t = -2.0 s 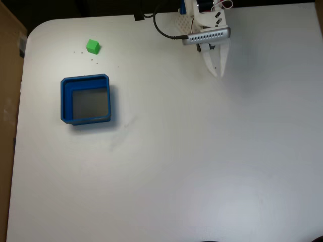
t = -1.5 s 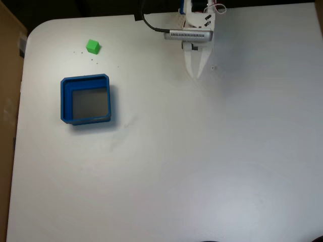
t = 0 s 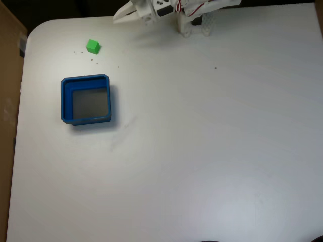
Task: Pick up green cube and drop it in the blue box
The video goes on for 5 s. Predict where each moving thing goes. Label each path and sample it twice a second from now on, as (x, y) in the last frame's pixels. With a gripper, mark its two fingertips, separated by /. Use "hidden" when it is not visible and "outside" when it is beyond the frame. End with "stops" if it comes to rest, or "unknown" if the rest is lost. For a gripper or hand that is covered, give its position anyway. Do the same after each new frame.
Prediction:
gripper: (111, 19)/(111, 17) (111, 21)/(110, 20) (85, 13)/(85, 12) (64, 19)/(64, 18) (67, 27)/(66, 26) (68, 36)/(68, 35) (73, 42)/(73, 41) (84, 43)/(83, 41) (86, 46)/(85, 38) (88, 48)/(87, 40) (85, 52)/(85, 44)

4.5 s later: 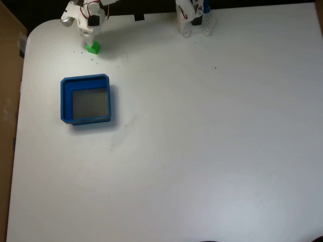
green cube: (93, 47) (93, 47) (93, 47) (93, 47) (88, 43) (77, 38) (90, 65) (97, 78) (90, 88) (88, 99) (85, 100)
gripper: (88, 48)/(87, 40) (85, 52)/(85, 44) (88, 54)/(88, 47) (88, 54)/(88, 49) (81, 48)/(81, 44) (72, 47)/(71, 42) (91, 75)/(86, 71) (99, 83)/(94, 79) (90, 96)/(85, 92) (88, 109)/(82, 105) (86, 109)/(81, 105)

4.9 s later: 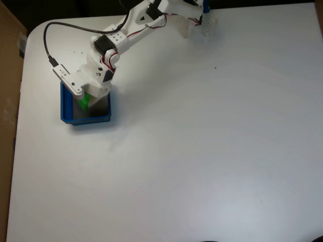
green cube: (85, 101) (84, 99) (84, 100) (85, 104) (86, 108) stops
gripper: (86, 109)/(81, 105) (84, 107)/(79, 103) (84, 107)/(79, 103) (84, 107)/(76, 101) (84, 107)/(73, 99) (85, 105)/(74, 96) (103, 84)/(92, 75) (121, 59)/(111, 51) (134, 37)/(131, 35) (141, 42)/(139, 41) (136, 55)/(135, 54)

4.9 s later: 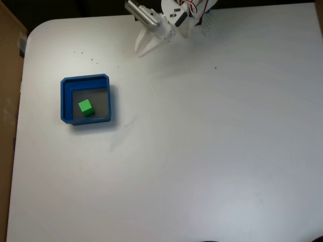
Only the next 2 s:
gripper: (136, 55)/(134, 53) (147, 63)/(145, 61) (190, 77)/(188, 77) (214, 77)/(212, 77) (214, 77)/(212, 77)

